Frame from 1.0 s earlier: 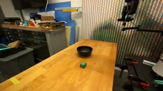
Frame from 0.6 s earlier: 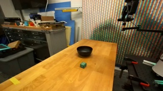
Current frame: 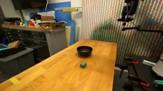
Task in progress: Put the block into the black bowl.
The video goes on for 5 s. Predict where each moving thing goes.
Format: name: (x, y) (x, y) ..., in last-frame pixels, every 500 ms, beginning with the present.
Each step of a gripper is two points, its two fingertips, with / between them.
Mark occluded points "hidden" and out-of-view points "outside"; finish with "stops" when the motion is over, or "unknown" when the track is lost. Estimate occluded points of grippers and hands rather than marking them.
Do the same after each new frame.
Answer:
green block: (83, 65) (83, 65) (83, 65) (83, 65) (83, 65) (83, 65) (83, 65) (83, 65) (82, 61) (80, 57) (79, 52)
gripper: (122, 21)/(126, 22) (115, 26)/(118, 28) (105, 34)/(105, 37) (95, 41)/(92, 45) (88, 50)/(84, 55) (87, 56)/(82, 62) (87, 59)/(81, 65) (86, 63)/(82, 67) (85, 64)/(83, 67) (83, 61)/(80, 63) (81, 52)/(78, 54)

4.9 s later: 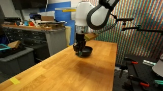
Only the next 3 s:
green block: (79, 53) (81, 47) (84, 46) (85, 49) (86, 52) stops
gripper: (81, 53)/(78, 55) (83, 46)/(80, 48) (86, 45)/(83, 47) (87, 49)/(84, 50) (87, 50)/(83, 51) (88, 47)/(81, 49) (86, 44)/(80, 46)

